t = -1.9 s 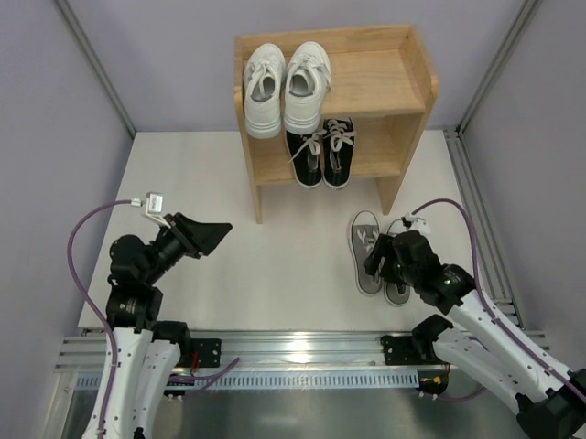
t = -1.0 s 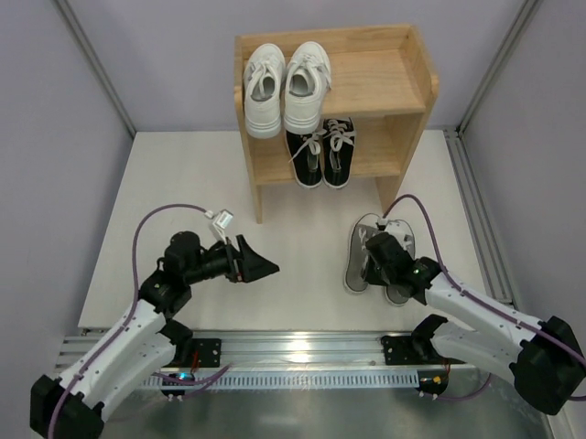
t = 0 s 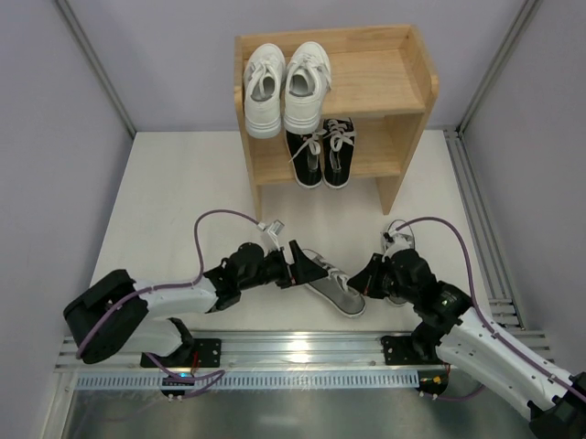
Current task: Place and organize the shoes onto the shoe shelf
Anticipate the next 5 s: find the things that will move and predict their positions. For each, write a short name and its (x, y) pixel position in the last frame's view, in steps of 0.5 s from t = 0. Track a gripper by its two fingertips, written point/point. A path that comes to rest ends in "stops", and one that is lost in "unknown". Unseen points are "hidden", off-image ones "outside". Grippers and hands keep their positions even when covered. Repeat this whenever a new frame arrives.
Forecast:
grey canvas sneaker: (332, 283) (324, 281) (320, 277) (313, 277) (313, 270) (316, 261) (324, 250) (330, 243) (327, 248) (321, 255) (327, 257)
robot's left gripper: (310, 276)/(327, 272) (298, 294)/(318, 286) (302, 276)/(316, 268) (301, 271)/(302, 270) (302, 270)/(303, 269) (307, 257)/(307, 256) (314, 246)/(315, 245) (322, 237)/(322, 236) (320, 240)/(322, 237) (304, 254)/(309, 247) (269, 253)/(272, 251)
robot's right gripper: (348, 282)/(349, 282) (341, 279)/(342, 280) (335, 282)/(336, 282) (331, 276)/(343, 284) (335, 283)/(344, 293) (334, 280)/(336, 285) (330, 279)/(331, 284) (329, 275)/(329, 279) (329, 278)/(329, 280) (331, 285)/(333, 287) (340, 288)/(341, 289)

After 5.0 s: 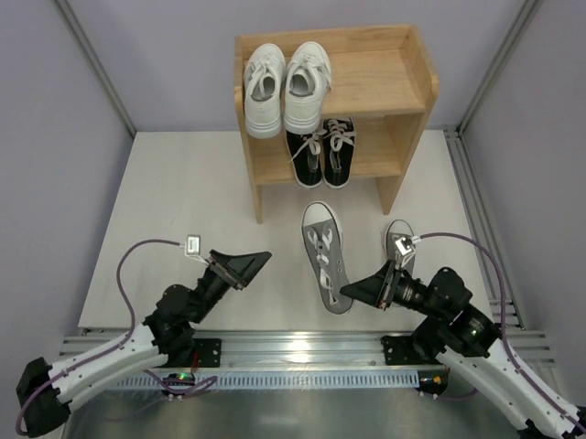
grey canvas sneaker: (327, 257) (353, 215) (369, 96) (366, 44) (357, 51) (370, 71) (369, 87) (365, 84) (357, 79) (354, 76) (346, 69)
robot's left gripper: (266, 253)/(269, 251) (249, 269)/(262, 266) (246, 272)/(258, 270) stops
robot's right gripper: (341, 289)/(342, 290) (377, 262)/(376, 257) (371, 147)/(376, 146) (359, 85)/(361, 91) (374, 89)/(374, 94) (382, 102)/(380, 110) (379, 113)/(377, 123) (377, 104)/(375, 114) (360, 99)/(359, 109) (359, 98)/(357, 108) (357, 95)/(356, 104)

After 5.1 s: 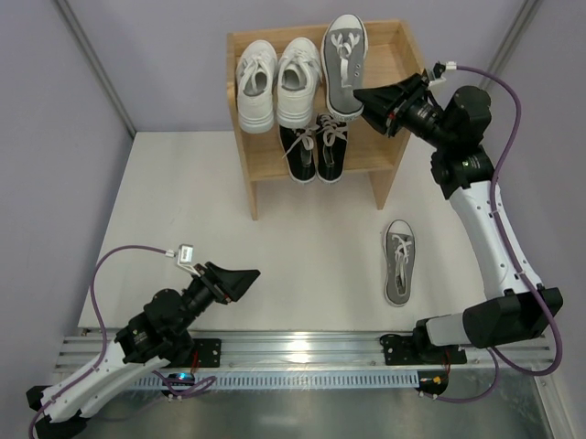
grey canvas sneaker: (344, 68) (351, 69) (342, 79) (341, 80) (341, 82) (341, 82) (341, 82) (341, 82) (342, 80) (342, 79) (334, 78)
robot's right gripper: (353, 94)/(352, 103) (355, 95)/(356, 104) (342, 105)/(343, 114) (338, 105)/(340, 118) (355, 94)/(357, 121) (353, 117)/(356, 137) (378, 127)/(379, 127) (389, 63)/(390, 63) (374, 83)/(375, 84) (360, 72)/(361, 72) (348, 70)/(349, 70)

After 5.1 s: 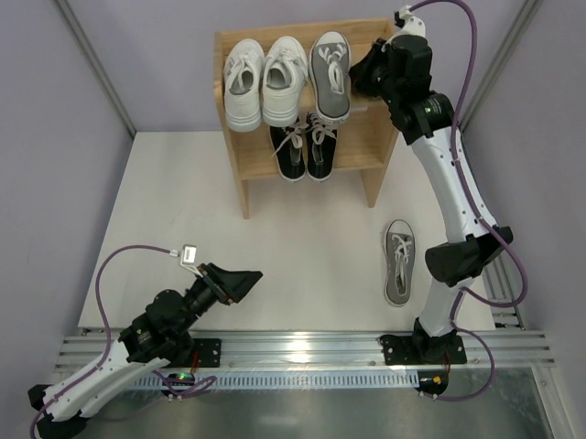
grey canvas sneaker: (398, 262) (398, 262) (398, 262) (398, 262) (398, 262) (401, 260) (392, 205) (380, 133) (367, 61) (375, 58) (375, 63)
robot's left gripper: (251, 271)/(260, 271) (251, 271)/(260, 271) (287, 270)/(308, 273) (311, 261)/(332, 266) (300, 268)/(319, 274) (288, 268)/(306, 274) (281, 269)/(299, 275) (273, 268)/(291, 274) (266, 269)/(283, 274) stops
robot's right gripper: (350, 71)/(351, 71) (405, 87)/(407, 88) (419, 209)/(454, 221) (390, 255)/(424, 266) (388, 260)/(415, 276) (400, 267)/(401, 268) (439, 212)/(441, 213) (426, 118)/(428, 118) (373, 75)/(375, 75) (384, 71)/(387, 71) (378, 78)/(381, 78)

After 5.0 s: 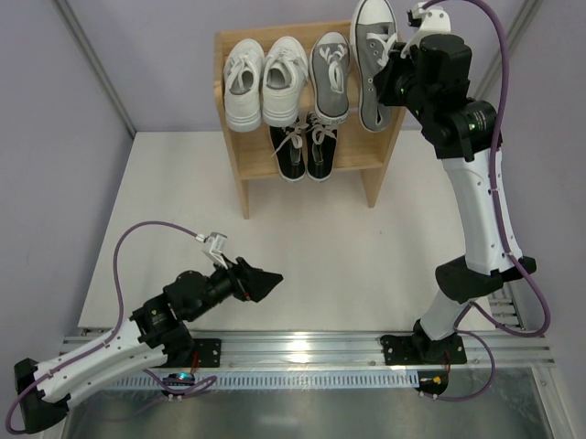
robot's left gripper: (263, 270)/(281, 275) (263, 271)/(281, 276) (262, 271)/(281, 276) (263, 271)/(281, 276) (260, 270)/(278, 275) (260, 271)/(277, 275) (258, 271)/(275, 275) (258, 272)/(276, 276) (260, 272)/(278, 276) (259, 271)/(276, 275) (257, 260)/(275, 268)
robot's right gripper: (378, 78)/(381, 78) (367, 52)/(395, 56) (396, 80)/(429, 87) (400, 127)/(420, 143) (396, 107)/(382, 127) (394, 97)/(385, 105) (391, 99)/(390, 101) (389, 97)/(388, 99) (387, 86)/(382, 98) (419, 94)/(417, 113) (378, 184)/(401, 182)

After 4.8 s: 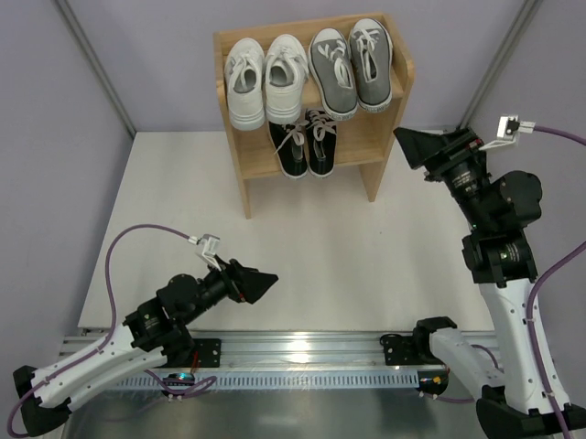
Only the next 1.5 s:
robot's left gripper: (258, 270)/(276, 275) (257, 250)/(275, 261) (254, 238)/(273, 253) (247, 237)/(270, 252)
robot's right gripper: (398, 129)/(413, 137) (385, 215)/(413, 205) (388, 226)/(418, 211) (389, 222)/(419, 206)

